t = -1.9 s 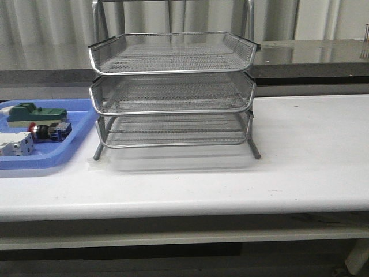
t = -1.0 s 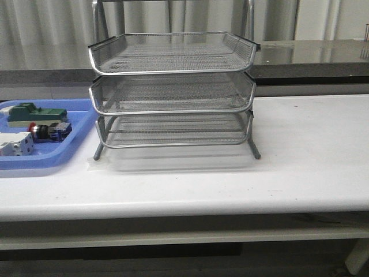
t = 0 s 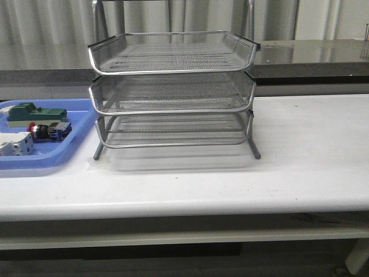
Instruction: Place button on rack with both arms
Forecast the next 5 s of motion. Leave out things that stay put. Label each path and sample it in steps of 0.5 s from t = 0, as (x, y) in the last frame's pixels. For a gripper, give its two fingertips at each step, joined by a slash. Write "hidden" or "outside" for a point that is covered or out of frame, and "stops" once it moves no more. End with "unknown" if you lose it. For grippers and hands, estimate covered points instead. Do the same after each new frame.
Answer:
silver mesh sliding tray: (172, 93) (172, 93) (172, 93) (172, 93) (172, 93) (172, 93) (172, 93) (172, 96) (171, 103) (170, 113) (170, 116)
robot's right gripper: outside outside outside (293, 51)/(324, 77) (252, 88)/(274, 110) (232, 93)/(251, 114) (231, 101)/(243, 114) (230, 107)/(233, 111) (235, 123)/(238, 127) (250, 144)/(254, 149) (254, 125)/(271, 143)

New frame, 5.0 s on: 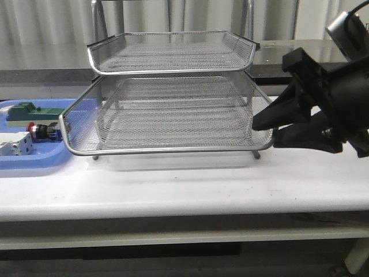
robot's right gripper: (254, 125)/(271, 143) (289, 86)/(310, 100) outside outside outside outside stops

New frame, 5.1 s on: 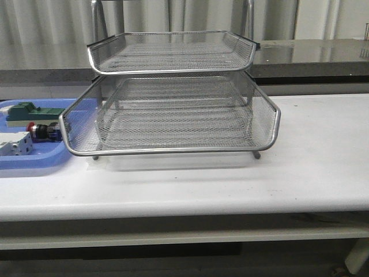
robot's left gripper: outside outside outside outside/(16, 53) (31, 81)/(48, 98) (38, 109)/(53, 126) (41, 111)/(52, 130) (43, 126)/(52, 145) (49, 126)/(57, 145) (51, 129)/(57, 144) (53, 132)/(56, 139)

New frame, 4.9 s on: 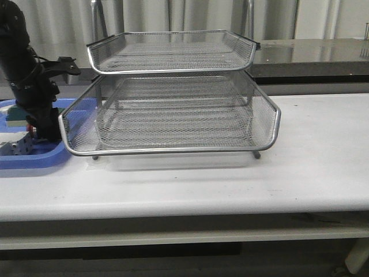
red-capped push button: (50, 131) (46, 107) (39, 71) (32, 36) (50, 23) (115, 63) (160, 93) (162, 100) (162, 109) stops
robot's left gripper: (53, 132)/(56, 140) (49, 109)/(52, 115) (43, 71)/(49, 77) (15, 25)/(24, 30) (52, 20)/(59, 25) (129, 60)/(135, 66) (167, 98)/(173, 106) (168, 102)/(175, 112) (167, 100)/(177, 114) (165, 71)/(177, 81) (68, 6)/(85, 12)

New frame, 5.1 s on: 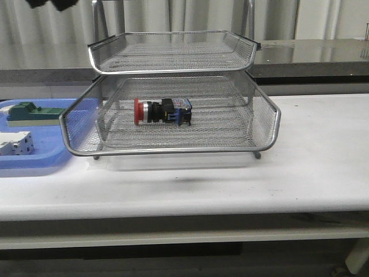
robot's left gripper: (38, 2)/(57, 6) outside outside outside outside outside stops
robot's right gripper: outside outside outside outside outside outside outside outside (282, 149)/(282, 149) (221, 190)/(221, 190) (202, 198)/(202, 198)

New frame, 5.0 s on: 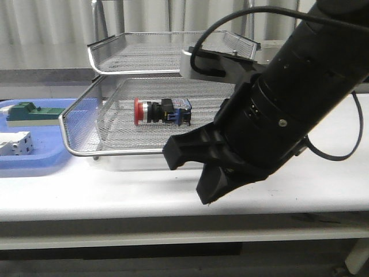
silver mesh sliding tray: (170, 116) (170, 116) (171, 109) (172, 103) (172, 98) (172, 93) stops
red-capped push button: (163, 111) (163, 111) (165, 105) (166, 99) (166, 93) (167, 88) stops
robot's right gripper: (202, 198)/(202, 198) (197, 175)/(197, 175) (210, 170)/(210, 170) (197, 131)/(197, 131) (196, 128)/(196, 128) (255, 89)/(255, 89) outside outside outside outside outside

